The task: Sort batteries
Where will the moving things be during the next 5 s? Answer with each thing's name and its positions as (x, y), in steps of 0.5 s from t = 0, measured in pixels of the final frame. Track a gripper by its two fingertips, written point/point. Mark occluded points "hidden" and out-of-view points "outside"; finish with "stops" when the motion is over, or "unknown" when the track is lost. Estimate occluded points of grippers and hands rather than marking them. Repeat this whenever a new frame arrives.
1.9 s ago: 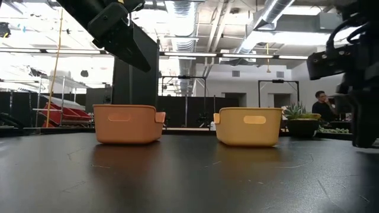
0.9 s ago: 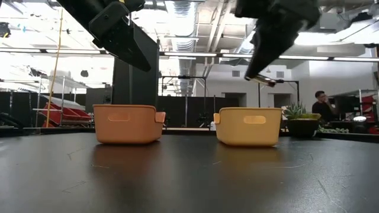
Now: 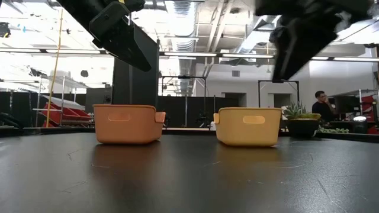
red and black battery: hidden hidden hidden hidden hidden hidden (375, 151) (368, 147) (345, 124) (287, 94) (243, 88)
left gripper: (147, 71)/(150, 68) (147, 71)/(150, 68) (147, 71)/(150, 68) (147, 71)/(150, 68) (147, 71)/(150, 68) (147, 71)/(150, 68) (147, 71)/(150, 68) (147, 71)/(150, 68) (147, 71)/(150, 68) (145, 72)/(148, 70) (139, 78)/(142, 76)
right gripper: (283, 82)/(274, 82) outside outside outside outside outside outside (376, 152)/(366, 148) (348, 129)/(337, 125) (283, 96)/(276, 93) (242, 91)/(236, 88)

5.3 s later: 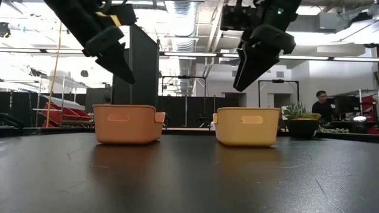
orange plastic bin: (128, 124) (128, 124) (129, 124) (134, 124) (139, 124) (144, 124) (143, 124) (145, 124) (148, 124) (151, 124) (153, 125)
yellow plastic bin: (247, 127) (247, 127) (245, 127) (233, 126) (220, 126) (208, 125) (205, 125) (208, 125) (211, 126) (215, 126) (219, 126)
left gripper: (131, 84)/(134, 82) (111, 84)/(113, 81) (95, 112)/(98, 110) (104, 118)/(107, 116) (113, 125)/(115, 123) (122, 130)/(124, 128) (121, 130)/(123, 128) (121, 118)/(124, 116) (123, 121)/(126, 119) (125, 129)/(127, 126) (123, 132)/(125, 129)
right gripper: (240, 92)/(234, 87) (250, 82)/(247, 80) (270, 103)/(267, 100) (259, 113)/(256, 111) (247, 123)/(244, 121) (235, 131)/(232, 128) (232, 132)/(229, 129) (246, 120)/(243, 117) (265, 91)/(262, 88) (284, 58)/(281, 55) (297, 49)/(294, 45)

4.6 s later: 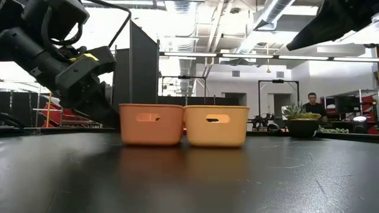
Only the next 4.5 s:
left gripper: (126, 131)/(128, 128) (122, 132)/(124, 129) (120, 59)/(122, 56) (106, 56)/(107, 53) (111, 62)/(112, 59) (101, 58)/(102, 56) (98, 55)/(100, 52) stops
right gripper: (290, 50)/(287, 46) (300, 49)/(297, 45) (273, 13)/(270, 9) (294, 37)/(292, 33) (295, 54)/(293, 51) (300, 53)/(298, 51) (299, 57)/(297, 54) stops

